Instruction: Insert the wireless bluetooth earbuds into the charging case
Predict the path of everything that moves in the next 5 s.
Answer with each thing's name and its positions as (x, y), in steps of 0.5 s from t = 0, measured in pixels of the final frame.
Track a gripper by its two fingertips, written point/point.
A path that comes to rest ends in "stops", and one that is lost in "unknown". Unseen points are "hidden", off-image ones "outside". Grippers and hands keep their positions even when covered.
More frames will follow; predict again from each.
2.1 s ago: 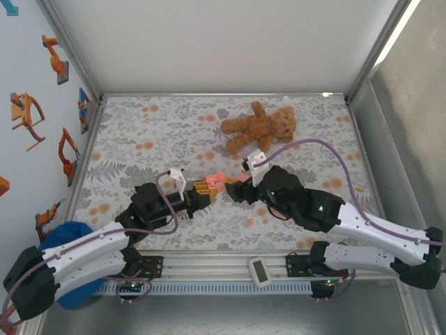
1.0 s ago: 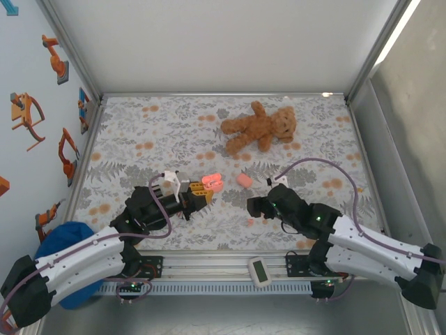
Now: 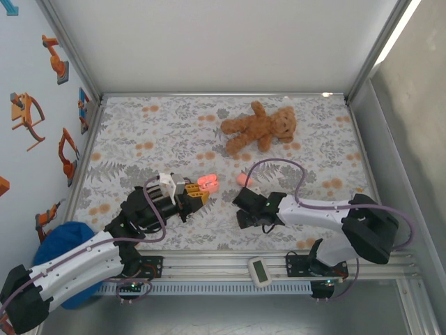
robot's right gripper: (243, 219)/(260, 215) (244, 221)/(260, 215) (247, 223)/(263, 217) (252, 223)/(269, 218) (247, 221)/(264, 216) (249, 224)/(264, 219) (252, 224)/(268, 218) (244, 219)/(258, 214) (244, 220)/(254, 216) (246, 220)/(254, 217) (248, 220)/(255, 218)

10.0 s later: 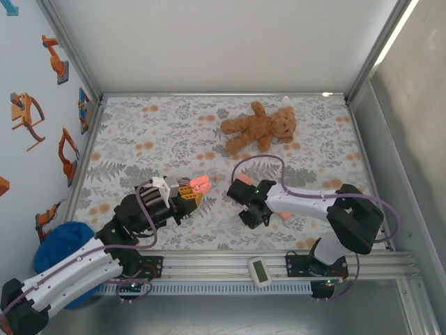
pink charging case: (201, 186) (203, 184) (209, 181) (212, 178) stops
pink earbud: hidden hidden hidden (222, 169) (216, 171) (215, 172) (214, 172) (213, 173) (214, 173) (216, 174) (218, 175)
robot's left gripper: (198, 191)/(200, 194) (200, 189)/(202, 192) (207, 187)/(209, 191) (210, 183)/(212, 187) stops
robot's right gripper: (251, 222)/(256, 218) (250, 198)/(255, 195) (236, 173)/(242, 171) (221, 167)/(226, 164) (218, 170)/(223, 167) (217, 172)/(222, 169) (216, 174)/(221, 171) (213, 175)/(220, 171) (216, 169)/(228, 162) (225, 176)/(247, 162) (224, 180)/(243, 167)

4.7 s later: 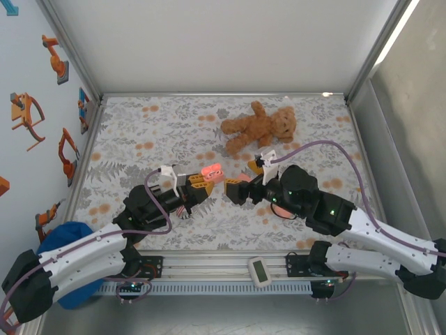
pink charging case: (213, 174) (215, 176) (216, 177) (215, 177) (215, 179) stops
robot's right gripper: (226, 180)/(247, 166) (218, 182)/(235, 170) (207, 186)/(222, 175) (206, 185)/(219, 175) (208, 183)/(220, 172) (209, 182)/(220, 171) (220, 180)/(233, 169) (225, 179)/(231, 168) (218, 186)/(221, 175) (217, 186)/(218, 178) (217, 184)/(218, 179)

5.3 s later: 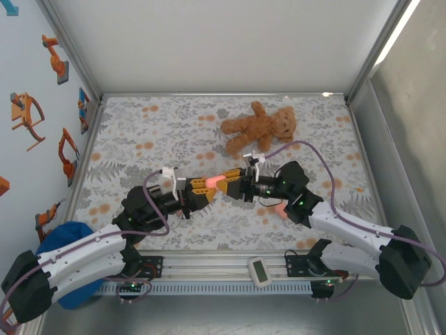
pink charging case: (216, 183) (219, 184) (231, 185) (239, 195) (238, 205) (236, 208) stops
robot's left gripper: (213, 185)/(214, 191) (213, 184)/(215, 191) (205, 181)/(211, 194) (193, 177)/(204, 198) (194, 177)/(206, 198) (195, 177)/(207, 198) (194, 176)/(206, 197) (192, 177)/(206, 196) stops
robot's right gripper: (218, 183)/(219, 179) (220, 184)/(221, 181) (230, 183)/(232, 181) (241, 196)/(244, 196) (238, 204)/(241, 205) (236, 203)/(243, 204) (243, 192)/(253, 192) (259, 188)/(277, 185) (265, 211)/(289, 206) (262, 210)/(286, 207) (264, 212)/(283, 210)

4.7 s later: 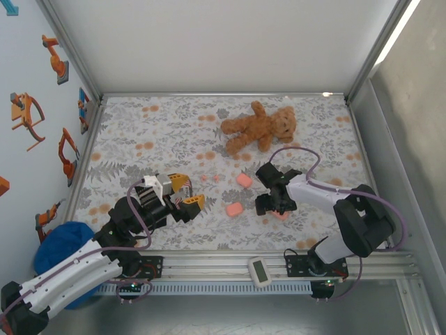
pink charging case: (281, 212) (279, 213) (277, 213) hidden hidden hidden hidden hidden hidden hidden (223, 174)
robot's left gripper: (188, 177)/(202, 196) (190, 178)/(204, 197) (190, 178)/(204, 197) (190, 178)/(204, 197) (189, 179)/(205, 196) (186, 173)/(203, 185) (194, 178)/(207, 188) (210, 188)/(219, 198) (218, 191)/(223, 197) (221, 191)/(223, 193) (217, 177)/(219, 180)
robot's right gripper: (262, 211)/(283, 208) (266, 215)/(284, 212) (269, 216)/(282, 214) (267, 211)/(278, 208) (254, 195)/(264, 190) (237, 194)/(245, 185) (224, 199)/(228, 186) (223, 199)/(227, 186) (223, 198)/(227, 186) (222, 200)/(230, 181) (236, 188)/(252, 161)

